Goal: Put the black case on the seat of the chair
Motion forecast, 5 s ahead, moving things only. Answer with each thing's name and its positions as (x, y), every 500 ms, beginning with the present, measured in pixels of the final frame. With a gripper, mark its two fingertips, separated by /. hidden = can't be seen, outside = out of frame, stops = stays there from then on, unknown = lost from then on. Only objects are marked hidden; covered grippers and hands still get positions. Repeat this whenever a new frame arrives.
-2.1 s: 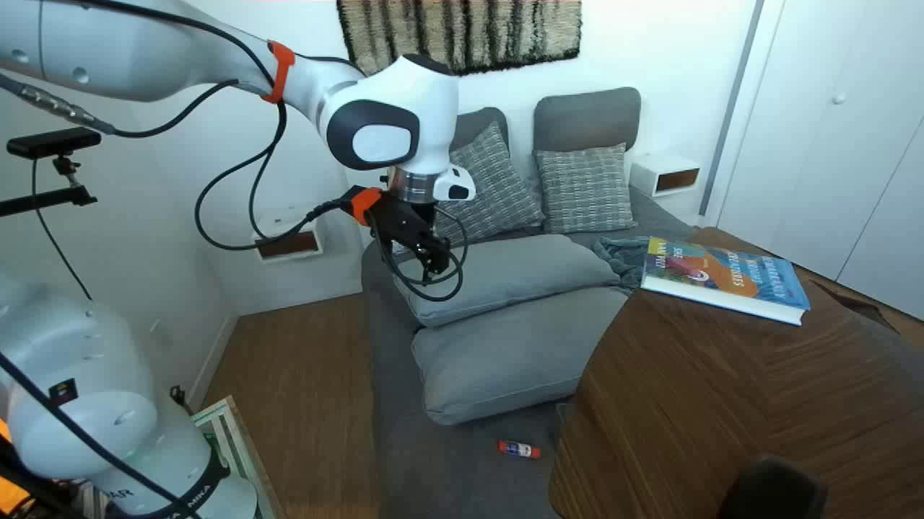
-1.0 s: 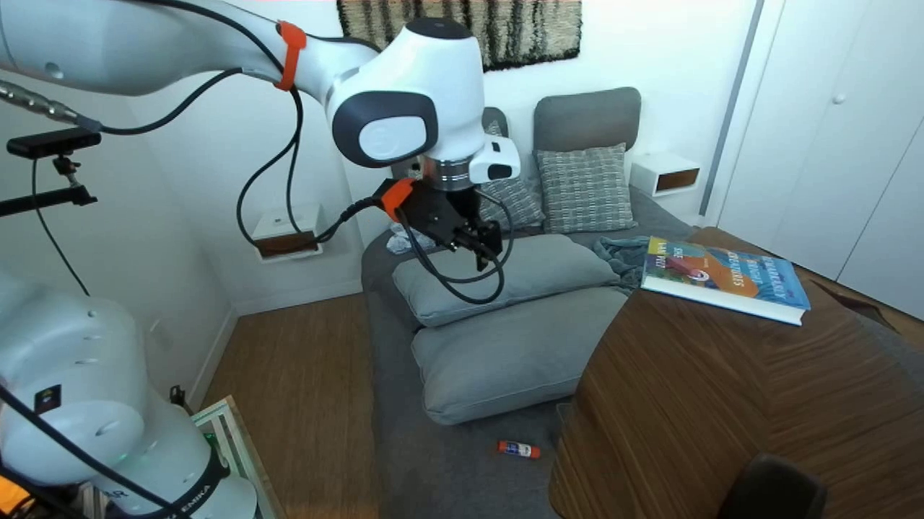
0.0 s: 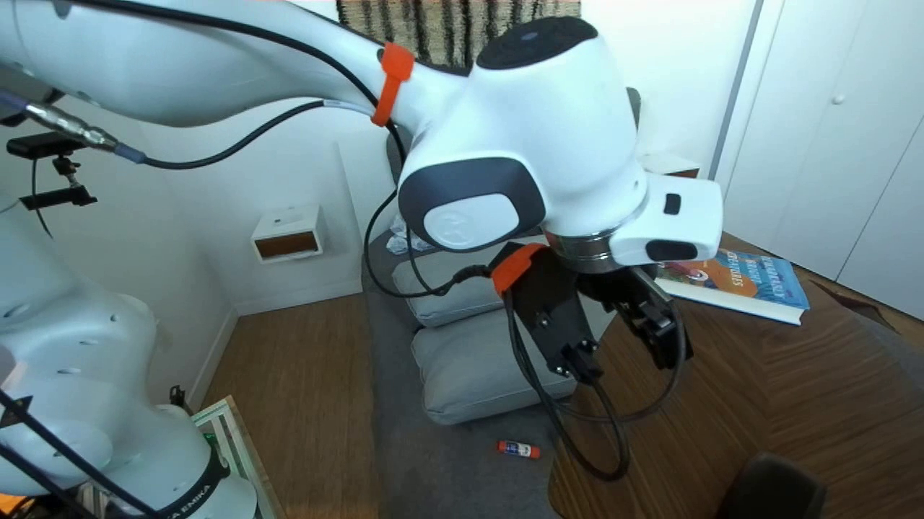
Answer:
gripper: (664, 364)/(615, 313) (697, 388)/(642, 333) (882, 481)/(771, 407) (838, 488)/(731, 416) outside/(760, 458) outside/(760, 489) outside/(736, 488) outside/(723, 485) outside/(718, 488) outside/(722, 494) outside/(738, 501)

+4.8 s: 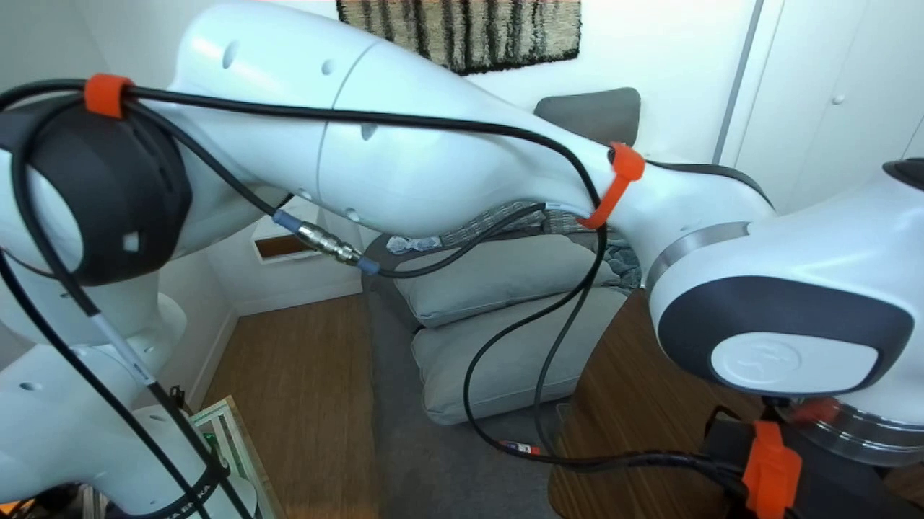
black case: hidden hidden (673, 370) (555, 315) (540, 322) (501, 317) (464, 319) (461, 336) (462, 380) (462, 438) (463, 450)
gripper: outside/(734, 501) (823, 508)/(738, 466) (713, 357)/(647, 348) (582, 311)/(534, 310) (574, 319)/(526, 317) (522, 314)/(484, 314) (485, 319)/(451, 321) (479, 338)/(448, 334) (479, 391)/(455, 380) (482, 458)/(463, 439) (481, 469)/(465, 445)

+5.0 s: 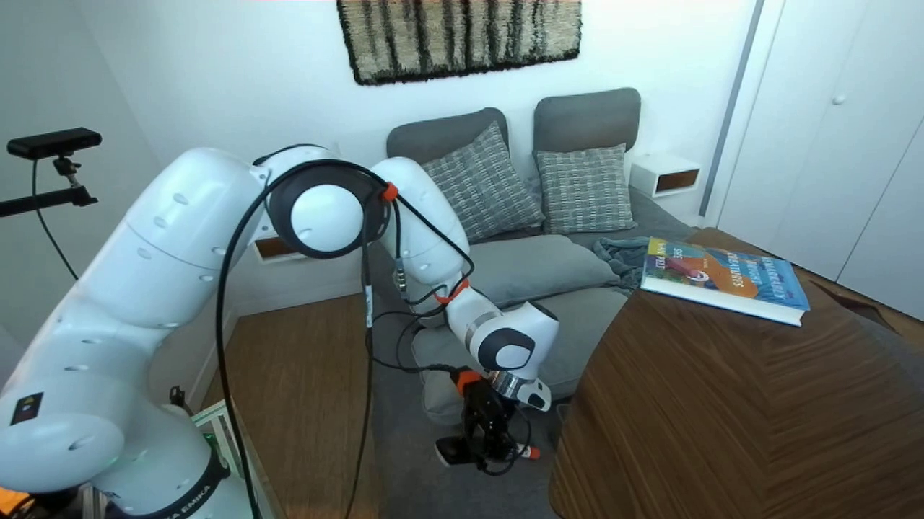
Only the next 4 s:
black case: (463, 450) (480, 457) (488, 468) (497, 480) (505, 491) (515, 493) stops
gripper: (481, 469)/(465, 445) (492, 476)/(485, 449) (512, 495)/(509, 467) (502, 491)/(501, 465) (508, 510)/(508, 483) (523, 511)/(522, 484) (523, 514)/(523, 479) outside/(500, 484) (507, 517)/(489, 475)

